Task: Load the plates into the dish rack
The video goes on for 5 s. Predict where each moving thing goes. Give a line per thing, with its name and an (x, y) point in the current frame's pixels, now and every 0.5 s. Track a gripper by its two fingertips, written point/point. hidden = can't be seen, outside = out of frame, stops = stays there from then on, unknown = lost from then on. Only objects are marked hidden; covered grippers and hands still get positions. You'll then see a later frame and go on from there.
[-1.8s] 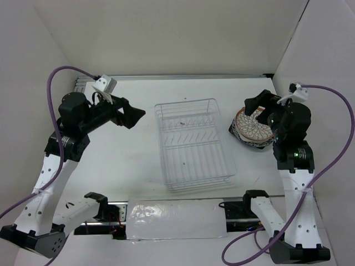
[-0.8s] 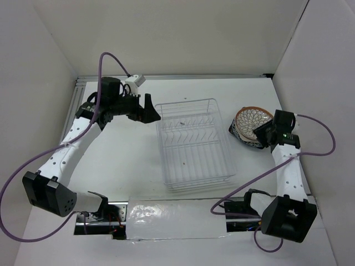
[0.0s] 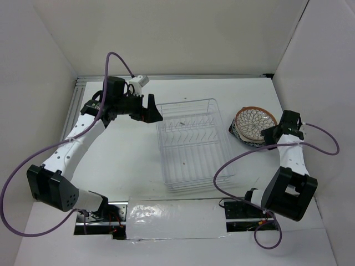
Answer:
orange-rimmed petal-pattern plate: (256, 123) (256, 123) (255, 123) (255, 123) (258, 117) (256, 106) (215, 107) (189, 105) (181, 104) (183, 108) (186, 112)
robot's left gripper: (149, 114)/(162, 118) (149, 114)/(162, 118) (149, 114)/(162, 118) (153, 110)/(166, 114) (174, 98)/(184, 101) (182, 107)/(191, 109) (147, 91)/(157, 87) (120, 92)/(129, 84) (121, 94)/(130, 85) (151, 111)/(157, 106) (162, 115)/(166, 112)
robot's right gripper: (262, 137)/(265, 144) (261, 139)/(262, 141) (259, 138)/(260, 142) (263, 137)/(263, 137) (266, 139)/(266, 139) (272, 119)/(272, 119) (232, 103)/(232, 103) (205, 105)/(205, 105) (200, 106)/(200, 106) (204, 114)/(204, 114) (206, 111)/(206, 111)

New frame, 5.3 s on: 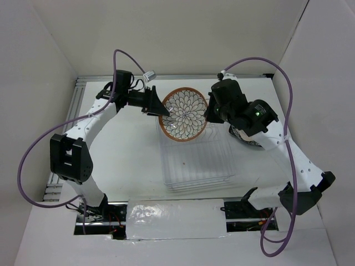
orange-rimmed petal-pattern plate: (184, 114) (185, 112) (185, 110) (181, 108) (177, 106) (170, 114) (171, 123) (171, 123) (169, 125) stops
robot's left gripper: (167, 116)/(170, 114) (170, 114)/(170, 114) (171, 112)/(171, 112) (168, 112)/(171, 109) (124, 96)/(132, 89) (118, 100)/(127, 91) stops
robot's right gripper: (207, 113)/(207, 113) (199, 107)/(212, 111) (192, 110)/(201, 113) (193, 112)/(197, 113) (188, 107)/(192, 107) (182, 114)/(186, 114) (178, 121)/(182, 120) (179, 121)/(183, 121) (175, 124)/(179, 123) (175, 124)/(178, 124) (172, 126)/(178, 125)

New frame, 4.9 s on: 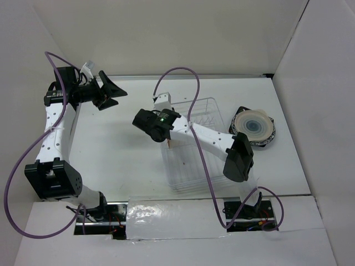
cream plate with blue centre: (254, 125) (254, 125) (254, 125) (254, 125) (254, 125) (254, 125) (254, 125) (253, 124) (254, 124) (255, 112) (229, 98)
robot's left gripper: (118, 102)/(126, 93) (118, 103)/(126, 94) (118, 103)/(126, 94) (134, 111)/(143, 103) (132, 111)/(141, 104) (131, 112)/(141, 104) (131, 112)/(141, 104) (130, 112)/(140, 105) (130, 112)/(140, 105) (143, 90)/(155, 87) (185, 100)/(195, 100)
robot's right gripper: (174, 126)/(178, 125) (167, 131)/(179, 128) (161, 128)/(179, 123) (197, 98)/(216, 102) (252, 136)/(260, 148) (261, 139)/(264, 145) (260, 137)/(262, 142) (260, 138)/(262, 141) (264, 140)/(264, 140) (267, 131)/(267, 131) (250, 106)/(250, 106)

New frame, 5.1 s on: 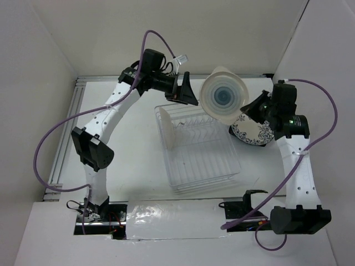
cream plate with blue centre: (224, 96) (207, 103) (201, 101) (197, 99) (200, 101) (208, 103) (193, 117) (185, 121) (182, 124) (180, 126) (178, 128)
robot's left gripper: (188, 103)/(198, 103) (196, 106)/(200, 106) (188, 103)/(190, 102) (185, 101)/(185, 100) (185, 101)/(184, 99) (140, 81)/(149, 78) (122, 81)/(133, 76) (122, 83)/(132, 78) stops
robot's right gripper: (243, 109)/(243, 109) (228, 114)/(228, 114) (218, 105)/(227, 111) (208, 105)/(211, 106) (212, 106)/(215, 107) (218, 107)/(223, 108) (199, 119)/(204, 119) (191, 123)/(196, 122) (189, 124)/(193, 124) (185, 126)/(190, 126) (184, 129)/(188, 128)

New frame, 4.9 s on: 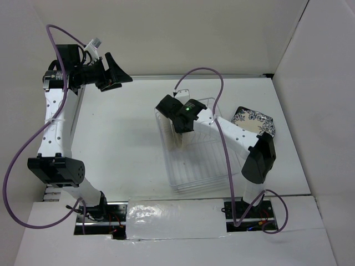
black square flower plate: (251, 127) (251, 127) (251, 127) (251, 127) (251, 127) (251, 126) (247, 125) (244, 124) stops
robot's left gripper: (121, 84)/(132, 79) (122, 85)/(132, 80) (122, 86)/(132, 80) (123, 86)/(133, 80) (125, 86)/(135, 81) (126, 88)/(136, 82) (126, 88)/(136, 82) (140, 72)/(150, 71) (165, 88)/(173, 87) stops
robot's right gripper: (184, 128)/(188, 127) (178, 129)/(189, 127) (194, 109)/(208, 110) (249, 131)/(259, 142) (251, 138)/(257, 148) (252, 142)/(253, 146) (255, 142)/(255, 142) (261, 134)/(261, 134) (261, 136)/(261, 136) (256, 150)/(256, 150) (251, 143)/(255, 155)

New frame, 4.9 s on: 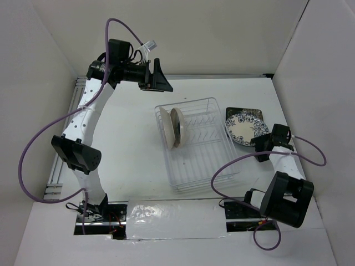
blue floral-rimmed plate: (247, 130) (247, 128) (250, 130) (268, 111) (237, 98) (211, 101) (198, 108) (196, 113) (192, 121) (190, 124) (186, 128)
robot's left gripper: (164, 90)/(173, 89) (164, 91)/(173, 90) (164, 92)/(173, 92) (164, 92)/(173, 91) (152, 87)/(161, 84) (133, 82)/(142, 78) (130, 84)/(139, 79) stops
robot's right gripper: (251, 143)/(255, 155) (250, 142)/(251, 147) (256, 142)/(256, 142) (276, 124)/(276, 125) (249, 102)/(249, 102) (224, 108)/(225, 108) (212, 111)/(212, 111) (209, 114)/(210, 114) (204, 121)/(205, 121) (202, 122)/(202, 122) (194, 124)/(200, 124)

